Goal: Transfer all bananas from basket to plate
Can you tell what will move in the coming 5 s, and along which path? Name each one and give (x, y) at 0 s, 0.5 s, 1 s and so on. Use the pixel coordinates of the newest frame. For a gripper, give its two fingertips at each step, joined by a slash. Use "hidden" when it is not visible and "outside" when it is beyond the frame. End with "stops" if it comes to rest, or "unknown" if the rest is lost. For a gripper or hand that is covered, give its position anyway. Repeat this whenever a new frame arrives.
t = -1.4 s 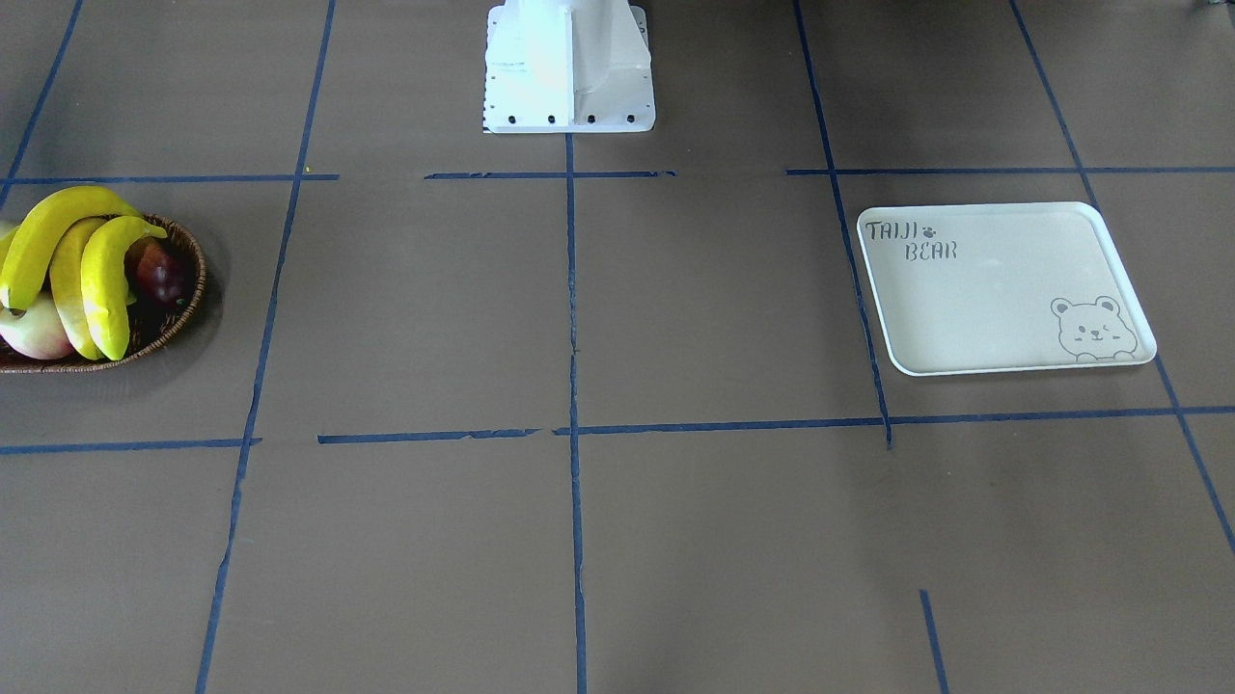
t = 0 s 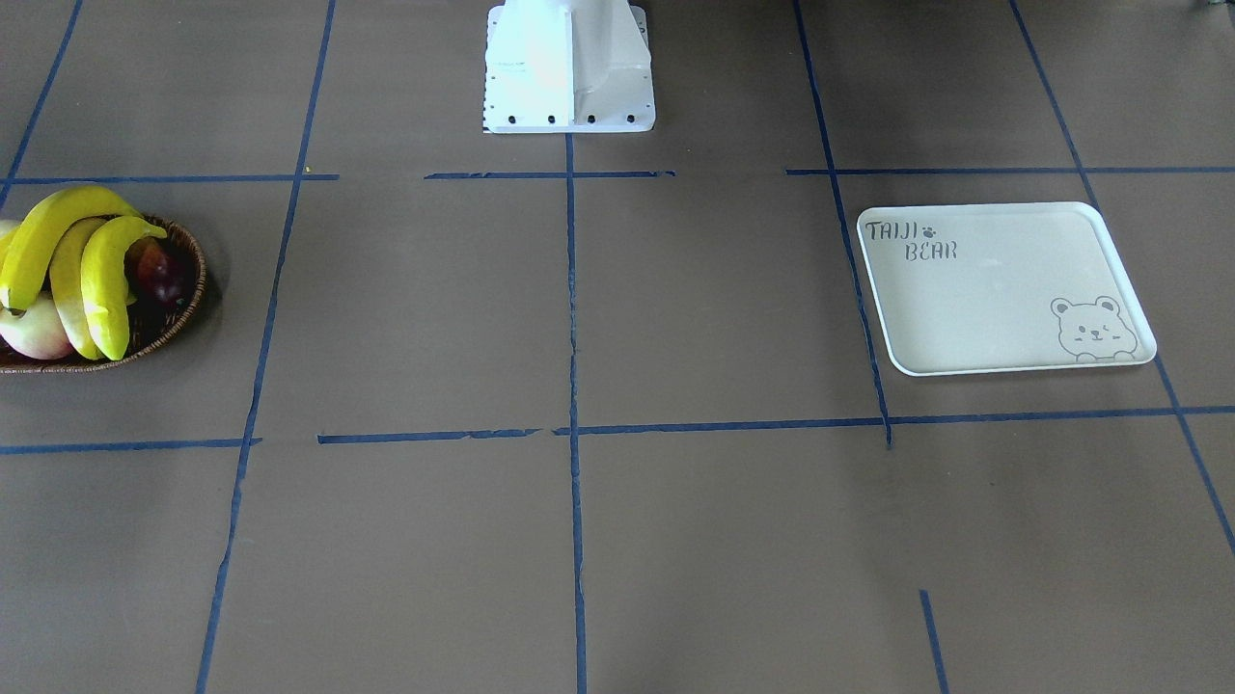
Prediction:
curved yellow banana: (50, 231) (50, 231) (50, 231) (50, 231) (51, 231) (53, 231) (48, 223) (40, 212) (56, 209) (187, 245) (317, 281)
long bright yellow banana: (108, 280) (108, 280) (108, 280) (108, 280) (133, 286) (201, 302) (224, 309) stops
robot's left gripper: outside outside outside outside outside outside outside outside outside outside outside/(1215, 251)
robot's right gripper: outside (68, 236)/(1, 221) (84, 230)/(21, 214) (91, 223)/(33, 208) (91, 222)/(45, 211) (83, 222)/(52, 215) (64, 208)/(31, 202) (37, 195)/(6, 191) (59, 207)/(26, 204) (194, 244)/(157, 246) (354, 266)/(317, 273)

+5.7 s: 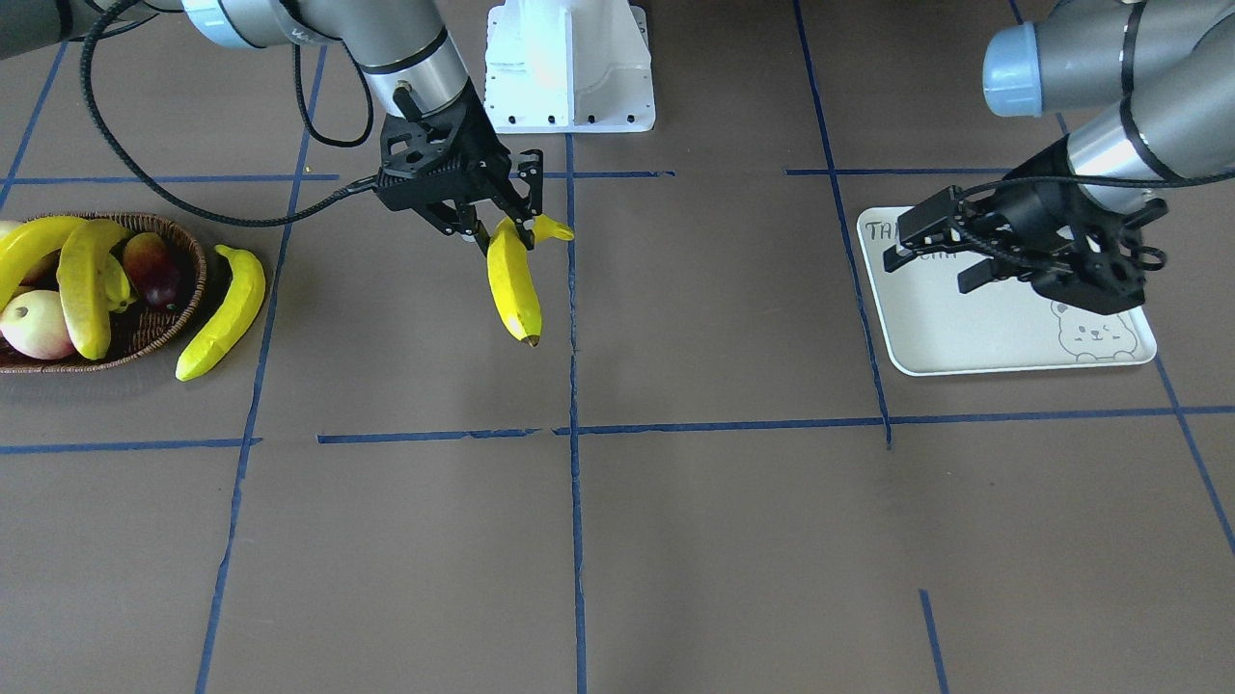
curved yellow banana: (515, 274) (570, 267) (624, 260) (631, 258) (637, 257) (639, 256) (644, 258) (688, 270) (821, 294) (952, 279) (1030, 277)
robot's left gripper: (964, 287)/(895, 266) (845, 284)/(777, 269) (720, 289)/(654, 277) (680, 280)/(613, 268) (662, 279)/(599, 269) (644, 281)/(609, 275) (640, 278)/(616, 274) (673, 290)/(650, 288) (850, 333)/(832, 339) (995, 314)/(979, 322) (1061, 301)/(1045, 309)
robot's right gripper: (524, 247)/(489, 255) (605, 253)/(572, 261) (639, 237)/(606, 246) (649, 231)/(615, 241) (652, 228)/(619, 238) (652, 228)/(618, 238) (660, 221)/(609, 237) (647, 223)/(571, 242) (549, 281)/(468, 284) (407, 327)/(319, 328) (298, 338)/(205, 345)

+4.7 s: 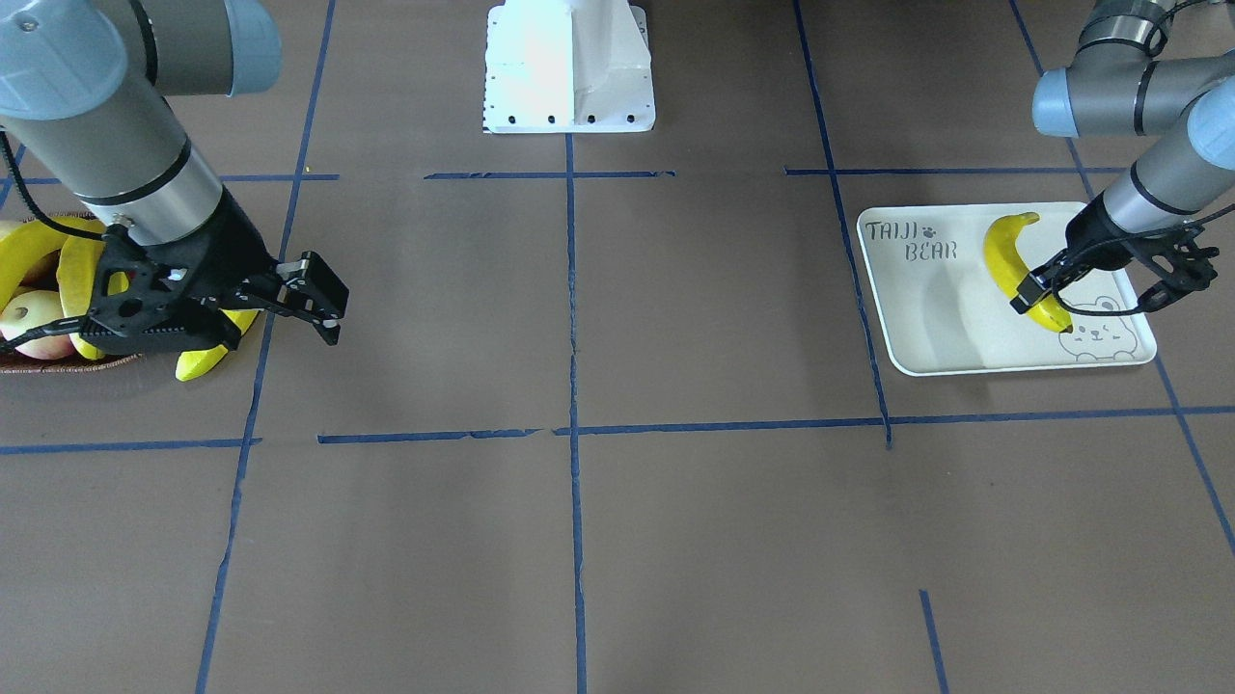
curved yellow banana: (1017, 272) (1043, 281) (1069, 291) (1075, 294) stops
long bright yellow banana: (228, 314) (228, 314) (228, 314) (228, 314) (228, 314) (228, 314) (228, 314) (232, 314) (245, 312) (258, 309) (312, 294)
robot's left gripper: (1029, 302)/(1012, 310) (1085, 305)/(1067, 313) (1097, 308)/(1076, 317) (1126, 302)/(1079, 319) (1126, 293)/(1075, 304) (1117, 297)/(1065, 303) (1117, 297)/(1064, 303) (1117, 297)/(1064, 302) (1116, 296)/(1063, 301) (1115, 294)/(1063, 299) (1095, 290)/(1043, 290)
robot's right gripper: (337, 336)/(246, 341) (291, 338)/(198, 345) (290, 338)/(196, 345) (286, 338)/(193, 342) (287, 312)/(202, 306) (295, 280)/(220, 272) (291, 276)/(223, 270) (282, 287)/(222, 279) (272, 290)/(235, 286) (280, 279)/(249, 276) (365, 267)/(334, 266)

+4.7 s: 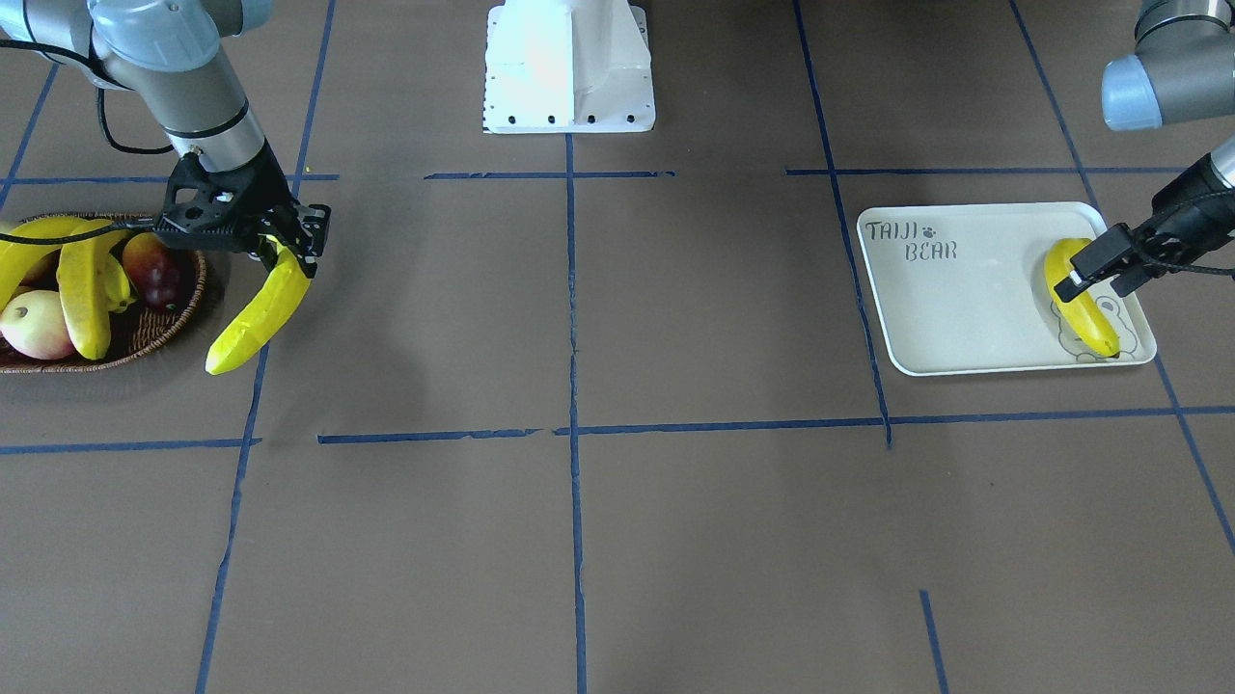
long bright yellow banana: (264, 308) (358, 281) (452, 253) (528, 232) (585, 217) (603, 210) (610, 206) (610, 206) (611, 206) (620, 209) (644, 219)
robot's left gripper: (1113, 293)/(1060, 297) (1073, 291)/(1021, 288) (941, 290)/(889, 285) (815, 274)/(753, 253) (732, 252)/(667, 223) (677, 237)/(611, 204) (653, 237)/(586, 204) (631, 232)/(576, 204) (613, 227)/(582, 212) (613, 222)/(586, 209) (628, 231)/(602, 220)
robot's right gripper: (306, 274)/(275, 273) (418, 252)/(389, 254) (504, 208)/(476, 218) (572, 176)/(544, 191) (614, 164)/(588, 183) (635, 152)/(608, 172) (637, 149)/(611, 170) (637, 149)/(611, 170) (637, 149)/(611, 170) (640, 145)/(607, 171) (639, 138)/(575, 186)

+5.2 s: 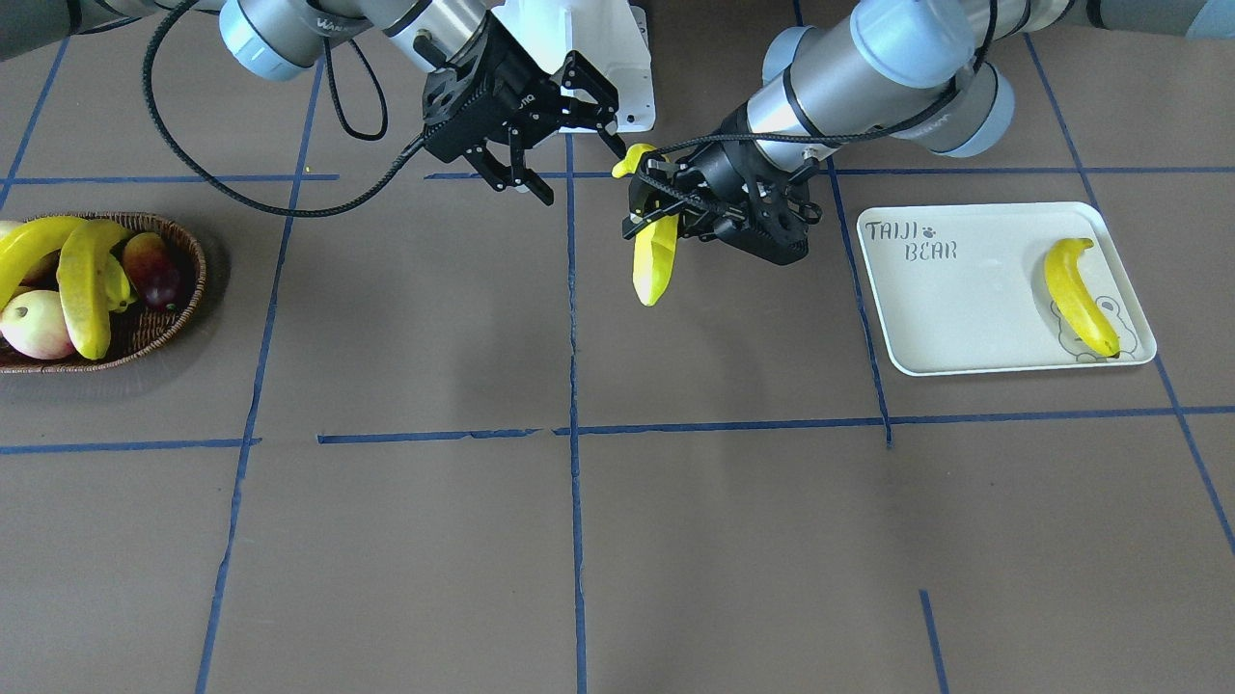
long bright yellow banana: (652, 222) (799, 270) (910, 284) (997, 274) (1076, 266) (1068, 263) (1061, 260) (1056, 270) (1051, 284) (1046, 295) (1046, 297)
robot's left gripper: (651, 243)/(625, 233) (799, 301)/(775, 299) (914, 323)/(891, 324) (1019, 323)/(993, 322) (1095, 271)/(1063, 274) (1070, 254)/(1039, 258) (1069, 268)/(1038, 274) (1079, 295)/(1049, 300) (1093, 302)/(1061, 306) (1109, 301)/(1046, 310) (1097, 287)/(1017, 295)
robot's right gripper: (624, 155)/(557, 199) (541, 234)/(466, 255) (454, 285)/(370, 293) (362, 302)/(269, 308) (316, 298)/(220, 305) stops

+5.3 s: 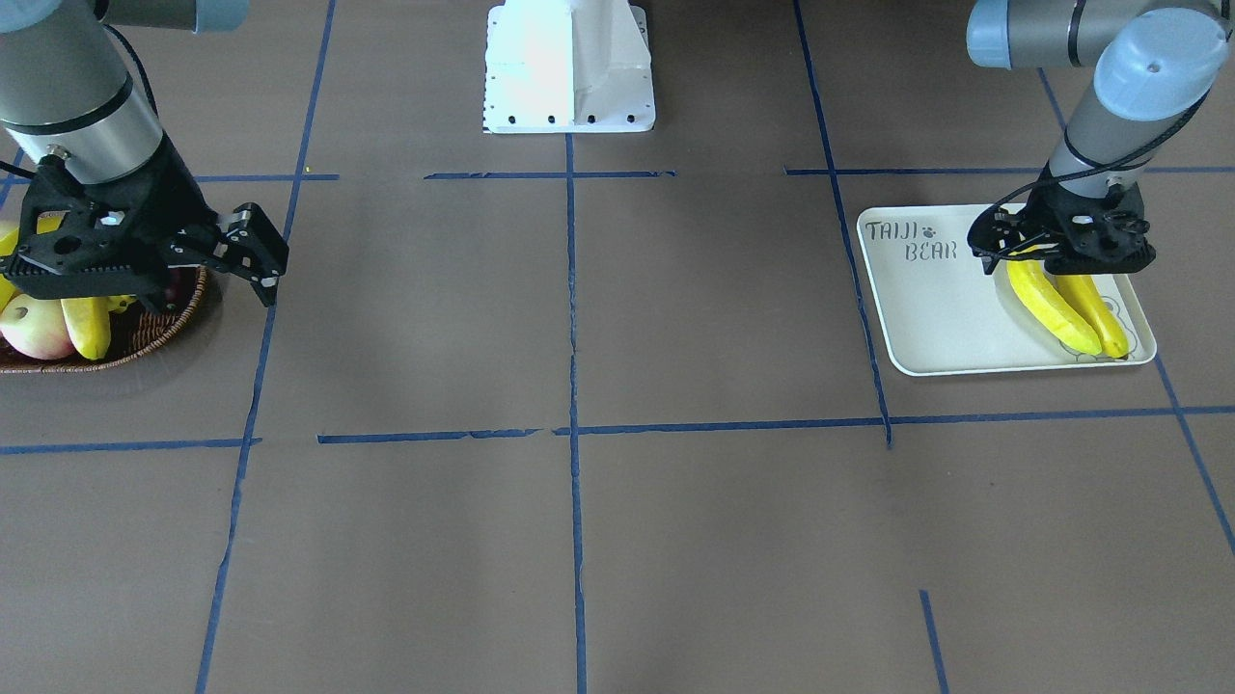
thick golden yellow banana: (85, 283) (85, 283) (85, 283) (85, 283) (85, 283) (85, 283) (77, 281) (68, 279) (108, 285) (203, 300) (278, 312)
robot's left gripper: (1068, 268)/(990, 271) (1052, 253)/(976, 247) (991, 264)/(914, 256) (958, 266)/(880, 259) (957, 266)/(880, 259) (958, 267)/(881, 260) (959, 267)/(882, 260) (959, 267)/(882, 260) (956, 268)/(879, 260) (930, 269)/(853, 262) (841, 288)/(770, 282)
robot's right gripper: (268, 298)/(166, 304) (152, 282)/(47, 296) (98, 267)/(2, 281) (90, 255)/(2, 263) (123, 249)/(41, 255) (121, 252)/(48, 255) (117, 256)/(64, 259) (109, 255)/(75, 257) (83, 240)/(45, 244) (181, 273)/(142, 277) (343, 266)/(309, 272)

